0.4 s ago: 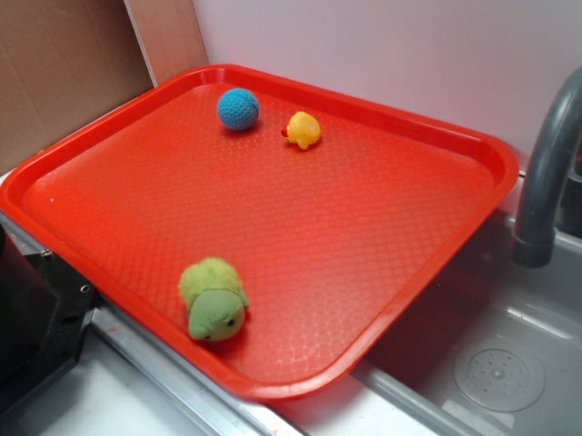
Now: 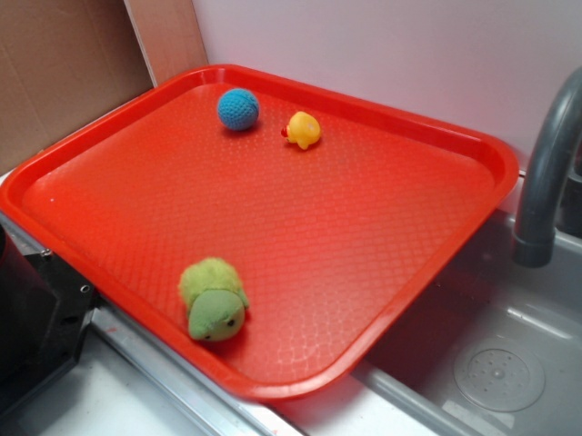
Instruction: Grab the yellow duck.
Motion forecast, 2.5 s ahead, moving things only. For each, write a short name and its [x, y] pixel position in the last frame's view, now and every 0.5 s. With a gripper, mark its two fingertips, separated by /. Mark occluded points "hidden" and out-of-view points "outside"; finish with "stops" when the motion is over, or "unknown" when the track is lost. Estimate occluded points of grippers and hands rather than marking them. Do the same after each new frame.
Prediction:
yellow rubber duck: [302, 130] [302, 130] [302, 130] [302, 130] [303, 130] [226, 87]
robot's right gripper: outside [136, 33]/[195, 55] [236, 88]/[295, 94] [283, 131]/[338, 140] [296, 141]/[343, 152] [201, 83]/[236, 94]

